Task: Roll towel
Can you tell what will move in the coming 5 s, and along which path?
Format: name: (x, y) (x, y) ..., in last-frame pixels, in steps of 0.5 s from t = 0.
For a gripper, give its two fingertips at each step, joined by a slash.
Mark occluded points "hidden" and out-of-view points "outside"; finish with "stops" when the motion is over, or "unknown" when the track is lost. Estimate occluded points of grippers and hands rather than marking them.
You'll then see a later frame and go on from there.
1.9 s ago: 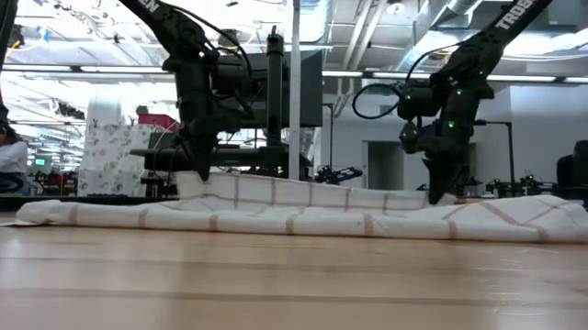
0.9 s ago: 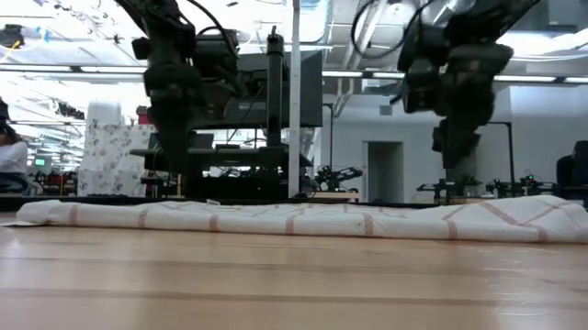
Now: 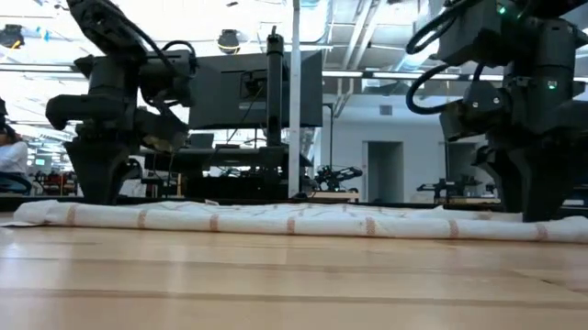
white towel with red checks: (303, 221) (305, 223) (305, 223) (304, 223) (302, 223) (301, 223) (305, 222) (305, 222) (305, 222) (311, 223) (338, 229)
robot's left gripper: (82, 227)/(76, 224) (117, 201)/(113, 196) (218, 143)/(217, 130) (336, 169)/(345, 152) (502, 217)/(524, 204) (528, 247)/(559, 233) (485, 197)/(507, 183) (262, 128)/(263, 122) (170, 159)/(163, 154) (173, 199)/(167, 186) (181, 233)/(184, 229)
robot's right gripper: (544, 239)/(527, 236) (569, 189)/(546, 195) (489, 204)/(483, 205) (460, 210)/(454, 210) (454, 209)/(448, 209) (458, 224)/(455, 223) (452, 195)/(446, 197) (475, 163)/(465, 171) (494, 108)/(480, 134) (421, 194)/(432, 200) (441, 218)/(446, 222)

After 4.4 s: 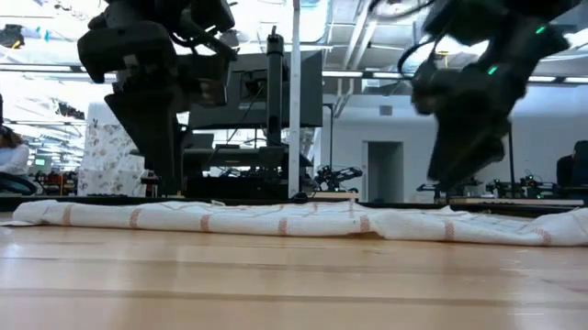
white towel with red checks: (305, 222) (333, 228) (354, 234) (361, 240) (353, 239) (298, 230) (287, 228) (289, 230) stops
robot's left gripper: (174, 188)/(166, 176) (178, 236)/(179, 232) (147, 218)/(137, 220) (202, 166)/(212, 152) (207, 226)/(219, 222) (192, 210)/(193, 212) (191, 162)/(196, 155) (170, 218)/(174, 222) (207, 167)/(204, 168) (201, 82)/(186, 58) (144, 19)/outside
robot's right gripper: (429, 180)/(438, 190) (430, 219)/(437, 221) (497, 202)/(489, 216) (444, 180)/(441, 182) (490, 220)/(487, 223) (491, 146)/(473, 175) (435, 189)/(434, 196) (463, 228)/(458, 232) (488, 153)/(466, 173) (398, 4)/(387, 45) outside

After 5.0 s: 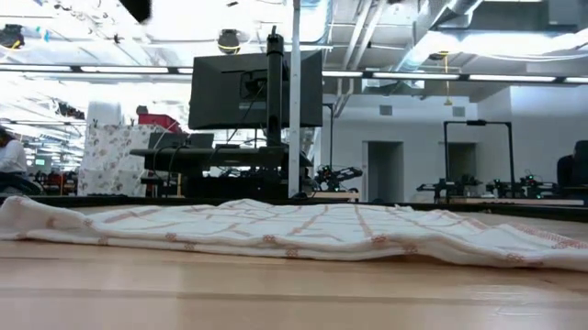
white towel with red checks: (292, 232) (292, 232) (292, 232) (292, 231) (292, 230) (292, 230) (293, 229) (294, 229) (295, 227) (294, 198) (294, 144)
robot's left gripper: (144, 19)/outside outside (99, 143)/(39, 155) (98, 144)/(40, 155) (85, 169)/(17, 181) (98, 212)/(41, 238) (133, 221)/(101, 244) (132, 222)/(106, 241) (91, 243)/(90, 243) outside outside
robot's right gripper: outside outside/(514, 59) (497, 277)/(451, 218) (461, 272)/(441, 227) (475, 279)/(452, 233) (475, 282)/(452, 236) (474, 282)/(451, 236) (476, 281)/(456, 241) (497, 280)/(495, 278) outside outside

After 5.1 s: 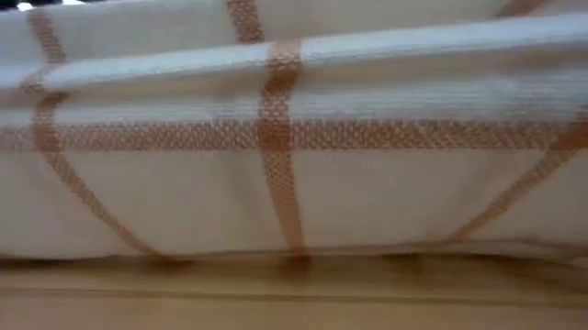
white towel with red checks: (294, 133) (299, 176) (299, 222) (299, 229) (297, 236) stops
robot's left gripper: outside outside (45, 207)/(45, 207) (53, 238)/(53, 238) (86, 216)/(73, 211) (133, 127)/(123, 119) (80, 165)/(62, 158) (13, 241)/outside (43, 208)/(29, 203) (139, 46)/(131, 28) outside
robot's right gripper: outside outside (530, 214)/(530, 214) (495, 224)/(495, 224) (493, 217)/(490, 231) (487, 91)/(478, 131) (458, 172)/(457, 176) (515, 276)/(515, 276) (582, 260)/(582, 260) outside outside

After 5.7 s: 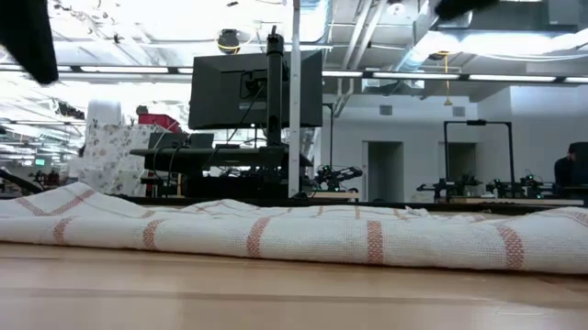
white towel with red checks: (296, 235) (296, 235) (296, 235) (296, 235) (296, 235) (295, 233) (295, 230) (295, 228) (298, 225) (302, 222) (303, 223)
robot's left gripper: (51, 79)/outside (56, 184)/outside (92, 215)/(52, 250) (107, 218)/(73, 253) (107, 219)/(73, 254) (122, 211)/(92, 244) (135, 211)/(119, 232) outside outside (47, 180)/(47, 180) (67, 197)/(67, 197)
robot's right gripper: outside/(441, 19) (438, 46)/(426, 75) (435, 45)/(423, 74) (445, 96)/(422, 99) (476, 257)/(437, 215) (460, 286)/(434, 238) (468, 290)/(456, 269) outside outside (508, 177)/(508, 177) (454, 221)/(454, 221)

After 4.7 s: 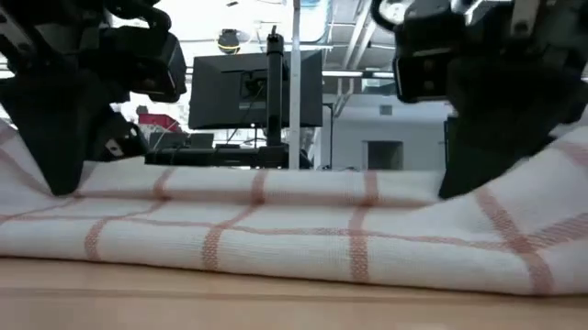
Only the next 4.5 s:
white towel with red checks: (303, 221) (302, 224) (302, 228) (301, 230) (301, 237) (309, 237) (311, 237) (311, 237) (311, 235) (311, 229)
robot's left gripper: (52, 192)/(52, 192) (83, 199)/(83, 199) (117, 164)/(103, 158) (110, 126)/(94, 114) (69, 208)/(55, 202) (80, 197)/(67, 191) (189, 112)/(184, 103) (273, 193)/(273, 187) (281, 222)/(282, 219) (279, 227)/(281, 225)
robot's right gripper: (478, 213)/(478, 213) (454, 224)/(454, 225) (436, 172)/(437, 187) (397, 62)/(396, 80) (457, 244)/(457, 244) (559, 209)/(559, 209) (419, 153)/(419, 153) (379, 181)/(379, 181) (410, 223)/(410, 223) (412, 217)/(412, 217)

